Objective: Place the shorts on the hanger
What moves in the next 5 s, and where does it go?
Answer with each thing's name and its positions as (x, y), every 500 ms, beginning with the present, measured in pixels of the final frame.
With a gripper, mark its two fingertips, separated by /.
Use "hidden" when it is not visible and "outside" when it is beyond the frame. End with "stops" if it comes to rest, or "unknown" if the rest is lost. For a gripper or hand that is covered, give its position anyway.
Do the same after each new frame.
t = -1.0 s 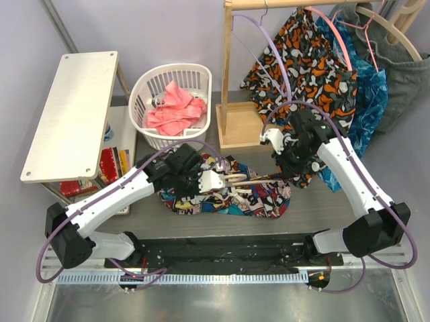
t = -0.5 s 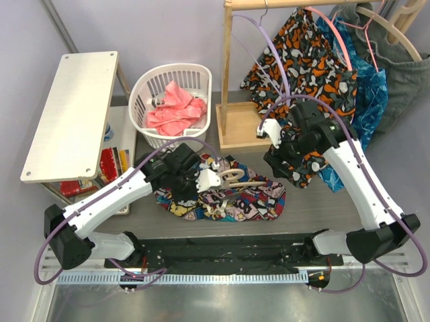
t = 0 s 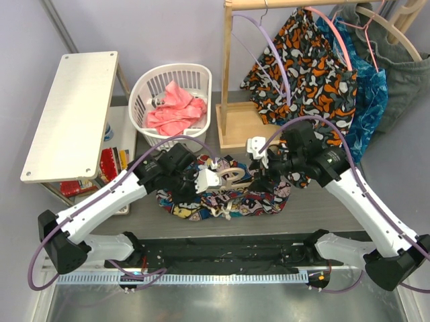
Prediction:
colourful comic-print shorts: (223, 190) (227, 189) (236, 192) (257, 194) (267, 176) (272, 154) (280, 129) (289, 104) (289, 85) stops
beige wooden hanger: (227, 183) (229, 184) (233, 187) (260, 175) (288, 146) (305, 109) (311, 77) (316, 51) (317, 31) (315, 27) (311, 27)
robot's left gripper: (192, 200)/(192, 201) (194, 199)/(194, 201) (192, 191)/(193, 209) (192, 158)/(201, 184) (210, 159)/(218, 183) (208, 164)/(215, 188) (204, 167)/(211, 192) (200, 168)/(207, 194) (198, 168)/(205, 193) (196, 168)/(205, 192) (191, 165)/(202, 186)
robot's right gripper: (248, 188)/(249, 169) (241, 195)/(239, 183) (250, 193)/(250, 192) (278, 191)/(279, 190) (287, 160)/(288, 160) (298, 131)/(299, 132) (312, 93)/(313, 93) (315, 68)/(316, 68) (314, 44)/(315, 44) (310, 41)/(311, 40) (303, 42)/(314, 40)

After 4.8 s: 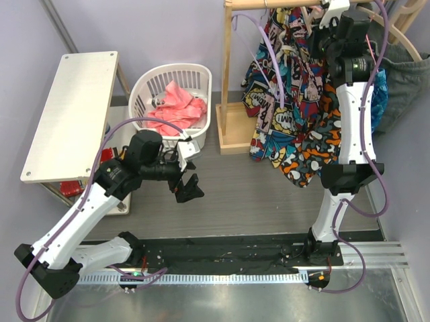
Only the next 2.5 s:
beige wooden hanger: (313, 26) (308, 29) (307, 33) stops
robot's left gripper: (196, 169)/(204, 193) (187, 162)/(200, 182) (171, 138)/(190, 150) (156, 135)/(176, 144) (139, 162)/(162, 169) (138, 160)/(161, 167)
robot's right gripper: (309, 41)/(310, 41) (304, 39)/(325, 35) (316, 36)/(348, 29) (294, 122)/(321, 106) (282, 174)/(302, 161) (280, 179)/(300, 166)

